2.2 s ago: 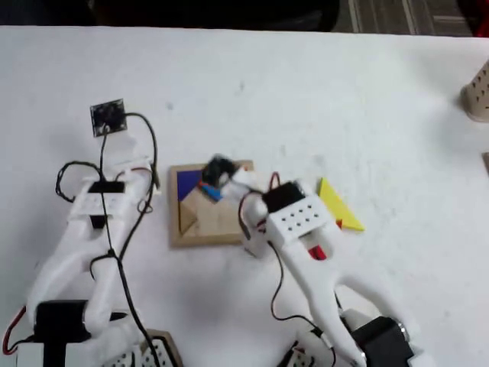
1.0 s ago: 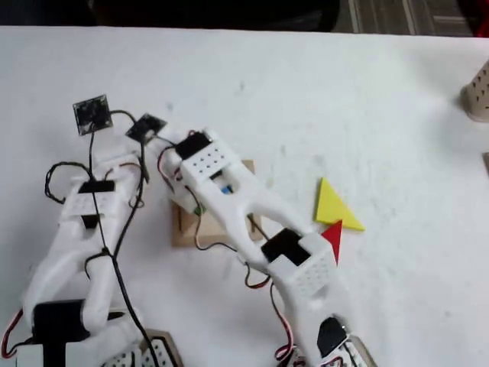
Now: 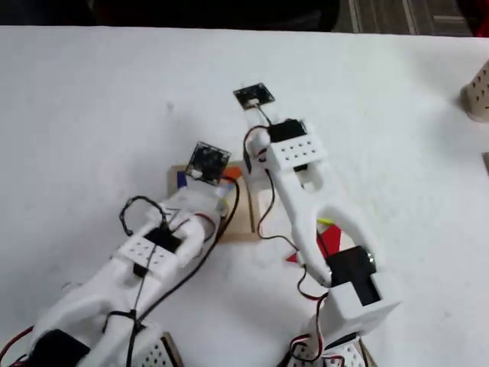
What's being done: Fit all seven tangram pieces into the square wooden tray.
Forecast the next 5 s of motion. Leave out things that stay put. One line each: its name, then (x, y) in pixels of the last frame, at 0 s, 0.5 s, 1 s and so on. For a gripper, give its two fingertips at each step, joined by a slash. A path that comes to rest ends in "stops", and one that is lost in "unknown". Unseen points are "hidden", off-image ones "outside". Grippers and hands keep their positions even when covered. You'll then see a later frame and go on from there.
left gripper: (212, 199)/(220, 202) (211, 200)/(220, 204) (209, 199)/(219, 202) (208, 193)/(217, 196) (206, 189)/(214, 192) (211, 196)/(218, 199) (214, 199)/(222, 203) (212, 194)/(219, 198) (202, 188)/(210, 191) (172, 177)/(181, 178) (152, 172)/(161, 172)
right gripper: (259, 171)/(264, 185) (259, 171)/(264, 185) (258, 171)/(264, 185) (258, 171)/(264, 185) (259, 171)/(264, 185) (259, 171)/(265, 185) (260, 171)/(265, 185) (259, 171)/(265, 185) (262, 174)/(267, 188) (276, 188)/(282, 203) (293, 207)/(301, 225)

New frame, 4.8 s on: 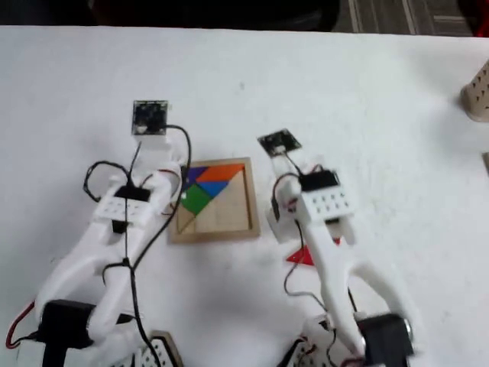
large yellow triangle: hidden (335, 209) hidden hidden hidden hidden hidden hidden (341, 207) (338, 201) (336, 193)
left gripper: (163, 173)/(172, 174) (135, 171)/(145, 169) (132, 170)/(146, 167) (132, 170)/(154, 161) stops
right gripper: (288, 203)/(296, 221) (300, 213)/(308, 231) (313, 208)/(318, 227) (320, 201)/(326, 223) (324, 202)/(334, 226) (321, 202)/(337, 226) (321, 205)/(343, 227) (327, 197)/(346, 221) (328, 193)/(345, 215) (325, 188)/(343, 211) (326, 183)/(341, 205)

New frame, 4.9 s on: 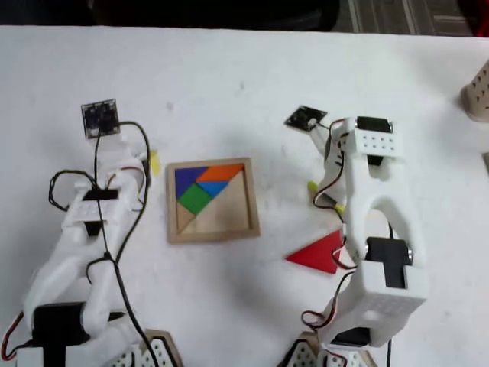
large yellow triangle: (336, 193) (321, 191) (283, 188) (245, 185) (232, 181) (250, 180) (254, 188) (244, 194) hidden hidden (231, 188)
left gripper: (134, 171)/(154, 162) (132, 171)/(152, 162) (127, 171)/(147, 162) (122, 172)/(142, 161) (119, 172)/(139, 161) (119, 172)/(139, 161) (119, 172)/(139, 161) (119, 172)/(139, 161) (119, 172)/(139, 161) (130, 172)/(149, 164) (140, 172)/(158, 167)
right gripper: (327, 182)/(342, 205) (311, 183)/(326, 203) (273, 181)/(290, 200) (236, 179)/(254, 196) (224, 173)/(240, 192) (248, 167)/(253, 190) (254, 174)/(253, 199) (240, 181)/(242, 206) (219, 182)/(228, 209) (239, 176)/(248, 203) (260, 170)/(267, 196)

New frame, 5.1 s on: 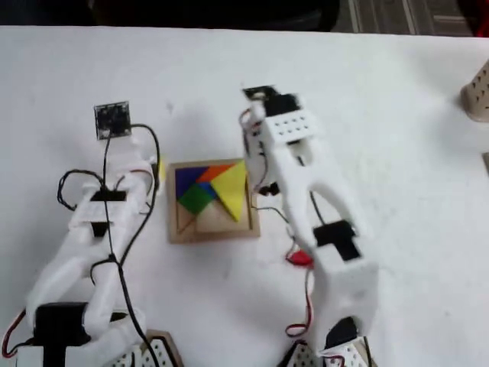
left gripper: (142, 172)/(160, 167) (177, 176)/(194, 177) (206, 180)/(223, 184) (213, 186)/(229, 192) (218, 190)/(234, 196) (213, 193)/(230, 199) (218, 201)/(235, 208) (227, 210)/(243, 218) (231, 193)/(248, 201) (214, 185)/(231, 191) (191, 180)/(208, 183)
right gripper: (264, 169)/(271, 195) (302, 165)/(305, 191) (314, 166)/(315, 192) (315, 169)/(317, 193) (315, 168)/(318, 193) (314, 169)/(316, 194) (314, 170)/(315, 194) (313, 170)/(315, 194) (313, 170)/(315, 194) (316, 189)/(322, 212) (320, 213)/(331, 235)

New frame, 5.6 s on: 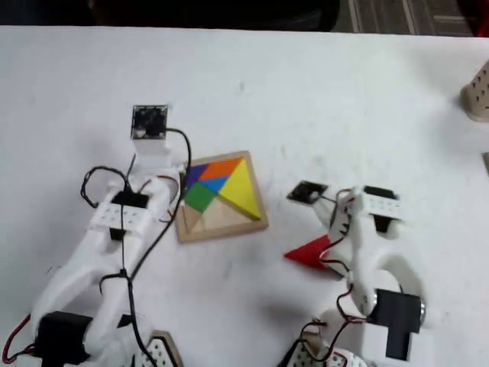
large red triangle: (320, 252) (309, 231) (300, 213) hidden (304, 216) (303, 215) hidden hidden hidden (290, 200) (278, 200)
left gripper: (163, 174)/(181, 174) (159, 173)/(178, 173) (157, 173)/(175, 172) (157, 173)/(175, 172) (157, 173)/(175, 172) (155, 173)/(174, 172) (154, 173)/(172, 172) (152, 173)/(171, 171) (151, 173)/(170, 171) (150, 172)/(169, 171) (148, 171)/(167, 170)
right gripper: (324, 242)/(342, 262) (311, 219)/(325, 239) (299, 203)/(312, 219) (291, 212)/(313, 216) (290, 215)/(314, 216) (291, 212)/(314, 216) (290, 208)/(313, 214) (287, 206)/(311, 212) (285, 201)/(308, 208) (284, 189)/(304, 204) (279, 183)/(296, 206)

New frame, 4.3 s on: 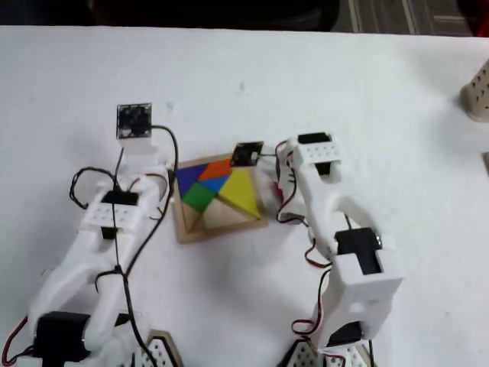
large red triangle: (297, 200) (278, 200) hidden hidden hidden (277, 200) hidden hidden hidden hidden (225, 185)
left gripper: (151, 173)/(170, 171) (148, 171)/(167, 170) (148, 171)/(167, 170) (148, 171)/(167, 170) (148, 171)/(167, 170) (141, 170)/(159, 168) (125, 170)/(143, 165) (116, 170)/(134, 164) stops
right gripper: (284, 194)/(306, 203) (283, 182)/(300, 205) (275, 186)/(291, 207) (266, 189)/(282, 208) (258, 193)/(274, 210) (265, 188)/(280, 206) (238, 186)/(254, 202) (216, 182)/(235, 197) (216, 177)/(235, 192) (227, 173)/(243, 190) (238, 169)/(252, 188)

